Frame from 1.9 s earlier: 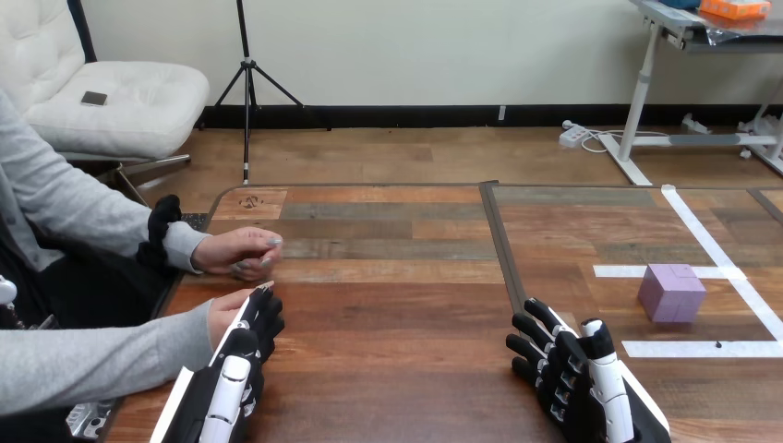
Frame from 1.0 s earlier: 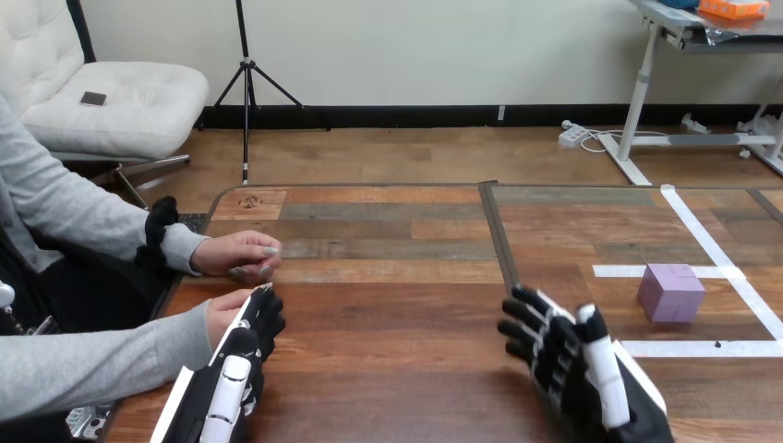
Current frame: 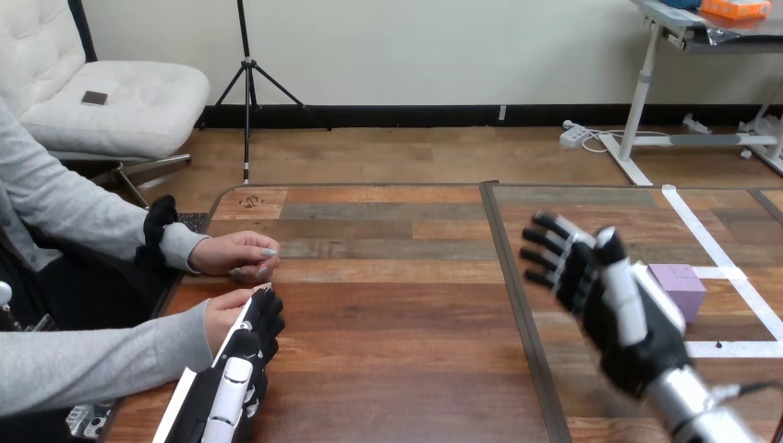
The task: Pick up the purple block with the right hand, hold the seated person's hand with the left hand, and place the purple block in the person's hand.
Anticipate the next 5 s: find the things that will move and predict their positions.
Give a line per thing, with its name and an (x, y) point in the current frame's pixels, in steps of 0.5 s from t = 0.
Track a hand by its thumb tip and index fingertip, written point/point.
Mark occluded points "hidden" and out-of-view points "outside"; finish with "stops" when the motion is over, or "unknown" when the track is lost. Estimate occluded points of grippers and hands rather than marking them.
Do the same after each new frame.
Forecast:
right robot hand: (606, 230)/(535, 218) (654, 166)/(587, 163) (678, 137)/(616, 140) (706, 130)/(653, 145) (738, 121)/(699, 143) (761, 110)/(731, 136) (755, 116)/(738, 142) (715, 150)/(734, 166) (672, 193)/(724, 184) (646, 227)/(713, 197) (634, 246)/(702, 213)

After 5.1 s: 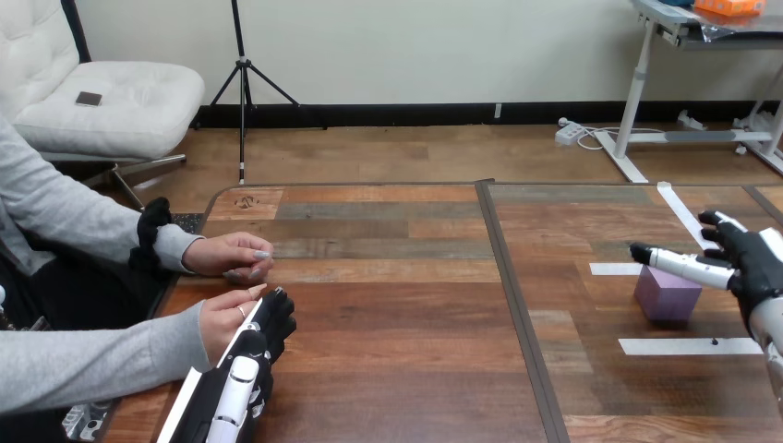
purple block: (669, 291) (664, 291) (653, 293) (652, 293) (651, 294) (647, 295) (646, 296) (642, 300) (641, 301) (641, 303) (640, 310)
left robot hand: (251, 332)/(280, 289) (251, 330)/(281, 288) (251, 330)/(283, 288) (253, 331)/(286, 289) (256, 332)/(290, 291) (257, 332)/(295, 294) (257, 333)/(297, 295) stops
right robot hand: (631, 250)/(700, 217) (617, 263)/(685, 226) (601, 285)/(664, 235) (602, 294)/(658, 242) (603, 303)/(652, 248) (601, 307)/(647, 253) (602, 308)/(646, 255) (601, 307)/(647, 255) (599, 308)/(643, 258) (598, 309)/(639, 262) (598, 310)/(633, 271)

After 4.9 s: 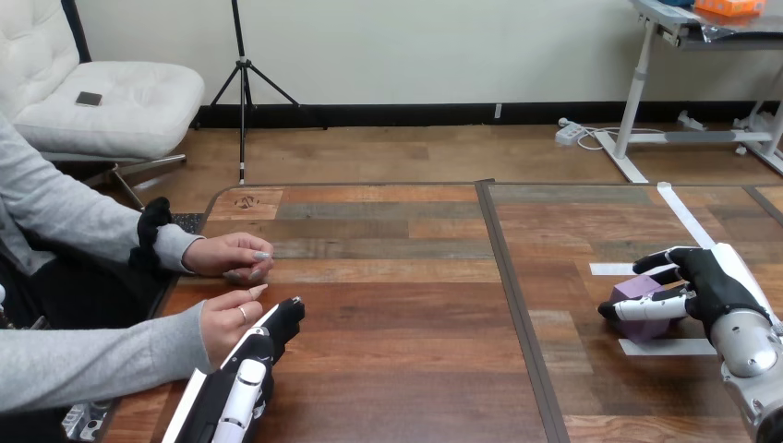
purple block: (640, 308) (640, 317) (639, 319) (636, 320) (634, 321) (633, 320) (632, 319) (625, 316) (615, 314) (605, 312) (594, 311)
right robot hand: (598, 310)/(634, 269) (598, 313)/(629, 279) (595, 317)/(625, 285) (592, 317)/(623, 285) (590, 317)/(621, 285) (590, 318)/(620, 285) (592, 315)/(621, 282) (589, 314)/(618, 279) (580, 312)/(606, 278) (569, 313)/(594, 277) (558, 314)/(580, 275)

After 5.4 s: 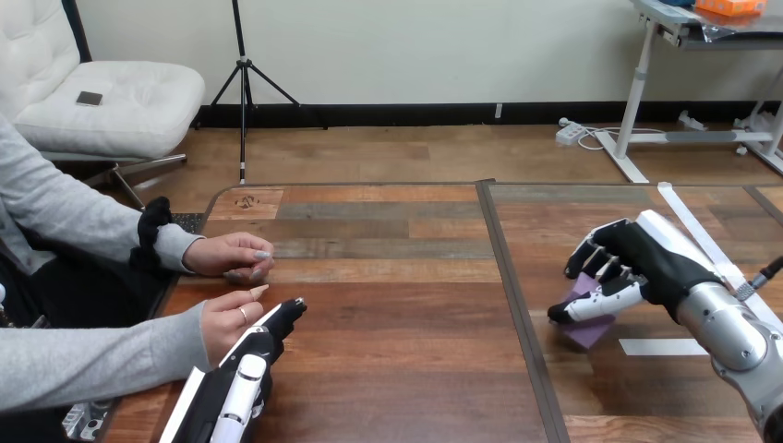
purple block: (585, 311) (581, 310) (577, 309) (577, 309) (576, 304) (576, 299) (576, 295) stops
left robot hand: (258, 334)/(303, 301) (279, 323)/(316, 288) (299, 312)/(328, 274) (341, 331)/(329, 237) (342, 334)/(313, 194) (319, 333)/(295, 192) (294, 334)/(277, 199) (271, 337)/(261, 210) (261, 353)/(256, 236) (248, 364)/(246, 251) (234, 370)/(233, 260)
right robot hand: (549, 314)/(569, 274) (546, 316)/(563, 274) (543, 317)/(557, 273) (544, 318)/(557, 274) (543, 313)/(558, 269) (543, 309)/(558, 264) (542, 304)/(557, 260) stops
human hand on the right: (268, 285)/(263, 308) (269, 285)/(264, 308) (270, 285)/(264, 308) (268, 286)/(262, 309) (269, 287)/(263, 311) (274, 293)/(267, 315) (280, 299)/(272, 321) (286, 305)/(276, 326) (292, 309)/(281, 329) (297, 312)/(285, 331) (301, 313)/(288, 331)

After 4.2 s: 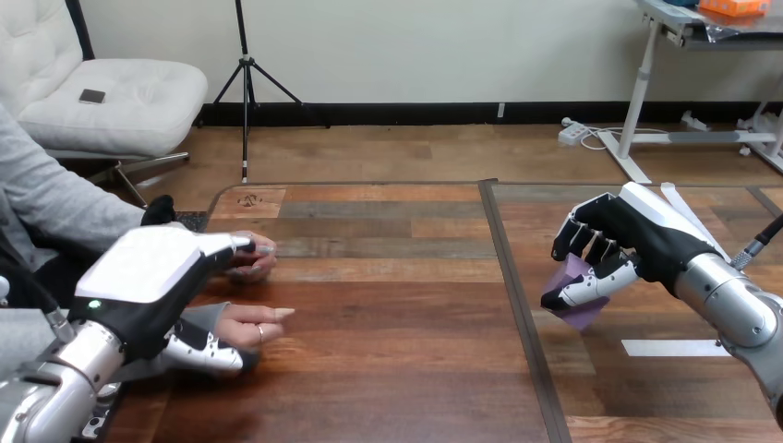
left robot hand: (257, 360)/(254, 246) (242, 366)/(241, 255) (228, 373)/(228, 264) (214, 387)/(215, 277) (204, 392)/(213, 281) (198, 390)/(215, 278) (191, 385)/(209, 278) (185, 384)/(199, 283) (189, 381)/(196, 282) (193, 375)/(193, 281) (199, 366)/(193, 281)
human hand on the right: (295, 311)/(283, 330) (299, 312)/(286, 331) (303, 313)/(289, 332) (307, 316)/(292, 333) (312, 319)/(295, 335) (316, 321)/(297, 337) (321, 323)/(301, 338) (322, 322)/(304, 336) (324, 318)/(305, 333) stops

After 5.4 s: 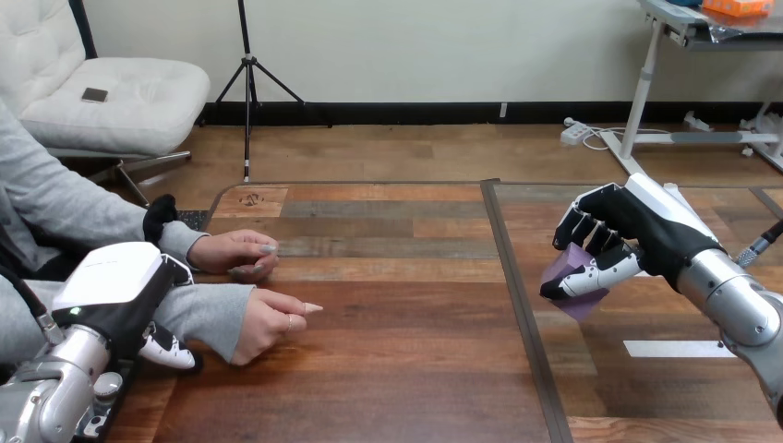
purple block: (574, 283) (574, 283) (575, 285) (576, 289) (577, 292) (576, 294) (574, 296) (552, 289) (518, 278) (485, 267) (466, 266)
left robot hand: (201, 366)/(193, 281) (205, 362)/(195, 282) (212, 358)/(199, 279) (220, 352)/(204, 274) (228, 346)/(208, 268) (235, 343)/(213, 264) (242, 342)/(217, 263) (251, 336)/(224, 258) (263, 327)/(233, 251) (274, 318)/(241, 244) (283, 312)/(250, 240)
right robot hand: (541, 290)/(558, 246) (541, 290)/(558, 246) (541, 292)/(558, 248) (543, 297)/(559, 252) (544, 301)/(560, 257) (543, 303)/(558, 259) (540, 305)/(555, 260) (519, 301)/(534, 254) (486, 292)/(499, 243) (454, 283)/(465, 233) (436, 283)/(447, 233)
human hand on the right: (323, 308)/(306, 323) (322, 299)/(308, 316) (326, 288)/(320, 311) (334, 277)/(340, 306) (342, 265)/(360, 302) (348, 258)/(376, 306) (354, 254)/(390, 317) (361, 245)/(401, 318) (368, 233)/(410, 312) (376, 220)/(420, 306) (380, 212)/(425, 313)

